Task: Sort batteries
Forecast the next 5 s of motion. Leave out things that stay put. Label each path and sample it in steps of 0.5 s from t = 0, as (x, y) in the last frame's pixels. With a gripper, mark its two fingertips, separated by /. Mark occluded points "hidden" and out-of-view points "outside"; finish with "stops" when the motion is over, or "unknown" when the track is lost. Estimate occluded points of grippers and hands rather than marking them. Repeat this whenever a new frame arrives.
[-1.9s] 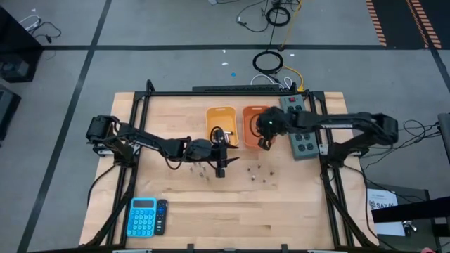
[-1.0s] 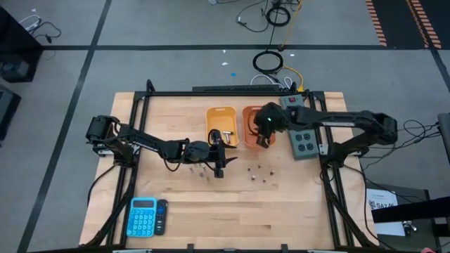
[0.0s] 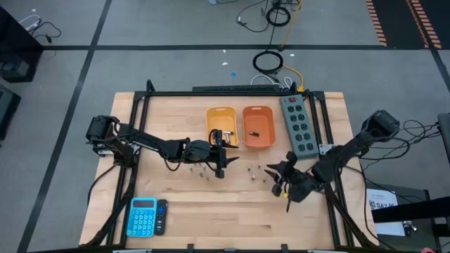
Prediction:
dark battery: (254, 134) (254, 134) (254, 134) (254, 134) (254, 134) (254, 134) (254, 134) (254, 134) (254, 138) (252, 141) (252, 143)
dark battery: (271, 173) (271, 173) (271, 173) (272, 171) (271, 164) (272, 136) (265, 125) (247, 129) (259, 120) (262, 120) (263, 120)
robot's right gripper: (264, 170)/(266, 166) (267, 169)/(269, 166) (268, 170)/(270, 166) (269, 171)/(271, 168) (270, 164)/(270, 163) (268, 135)/(269, 134) (262, 126)/(264, 124) (259, 129)/(262, 124) (261, 163)/(261, 159) (265, 177)/(266, 172) (261, 182)/(262, 177)

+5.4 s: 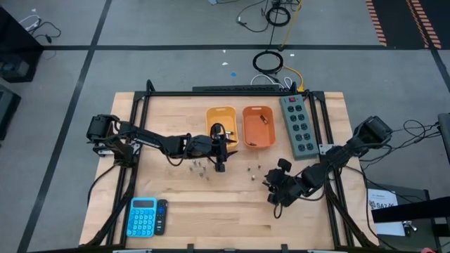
dark battery: (264, 181) (264, 181) (264, 181) (264, 181) (270, 169) (271, 147) hidden hidden hidden hidden (265, 131)
robot's left gripper: (236, 141)/(237, 151) (237, 141)/(237, 151) (237, 141)/(238, 151) (237, 142)/(238, 151) (237, 141)/(238, 151) (238, 143)/(239, 152) (239, 142)/(240, 152) (241, 143)/(242, 153) (241, 144)/(241, 154) (239, 131)/(241, 141) (231, 134)/(233, 144)
robot's right gripper: (262, 182)/(264, 177) (263, 181)/(264, 178) (263, 180)/(263, 180) (263, 181)/(263, 180) (270, 171)/(270, 171) (271, 142)/(271, 141) (271, 132)/(271, 132) (270, 116)/(270, 115) (267, 119)/(271, 113) (262, 114)/(265, 109) (260, 124)/(262, 119)

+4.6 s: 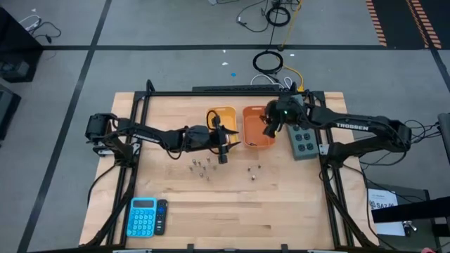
dark battery: (253, 178) (253, 178) (253, 178) (253, 178) (253, 178) (253, 178) (253, 178) (253, 178) (253, 178) (251, 179) (251, 158)
robot's left gripper: (239, 133)/(240, 142) (231, 136)/(233, 145) (231, 143)/(233, 152) (230, 142)/(231, 151) (231, 153)/(233, 164) (219, 171)/(219, 181) (219, 171)/(219, 181) (219, 171)/(219, 181) (219, 171)/(219, 181) (219, 169)/(220, 179) (220, 165)/(221, 174)
robot's right gripper: (261, 116)/(264, 111) (260, 125)/(262, 120) (261, 132)/(264, 127) (258, 152)/(260, 147) (251, 169)/(253, 164) (257, 189)/(259, 183) (253, 185)/(257, 176) (251, 180)/(256, 172) (247, 180)/(250, 174) (248, 181)/(248, 180) (251, 147)/(252, 146)

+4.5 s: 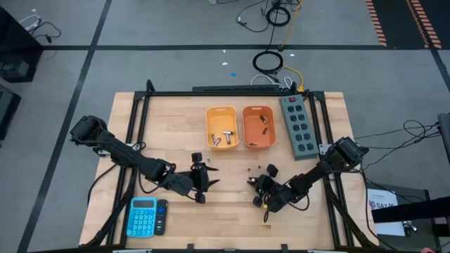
dark battery: (251, 179) (251, 158) (252, 138) (248, 122) stops
dark battery: (259, 167) (259, 167) (259, 167) (259, 167) (259, 167) (259, 167) (259, 167) (259, 166) (258, 163) (258, 148) (261, 137)
robot's right gripper: (248, 181)/(248, 180) (251, 147)/(252, 146) (259, 124)/(260, 122) (259, 134)/(262, 130) (257, 161)/(259, 156) (256, 167)/(259, 162) (257, 168)/(260, 163) (257, 166)/(259, 163) (258, 165)/(258, 164) (255, 145)/(255, 145) (255, 136)/(259, 132)

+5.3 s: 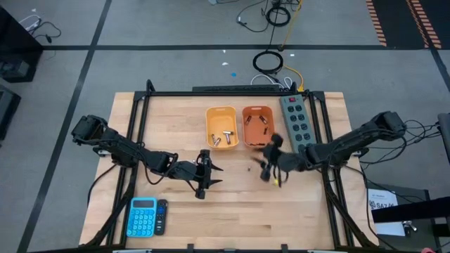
dark battery: (249, 169) (249, 169) (249, 169) (248, 165) (257, 137) hidden (263, 136) stops
robot's left gripper: (224, 170)/(223, 180) (223, 172)/(222, 181) (223, 172)/(222, 182) (223, 172)/(222, 181) (223, 171)/(222, 181) (215, 167)/(214, 176) (200, 164)/(199, 173) (191, 160)/(191, 168) (186, 165)/(189, 173) (188, 162)/(192, 169) (188, 162)/(192, 169)
robot's right gripper: (250, 156)/(252, 150) (244, 172)/(246, 166) (244, 169)/(247, 164) (246, 167)/(247, 167) (255, 133)/(255, 133) (256, 133)/(259, 130) (259, 130)/(262, 127) (256, 150)/(258, 146) (250, 167)/(252, 164) stops

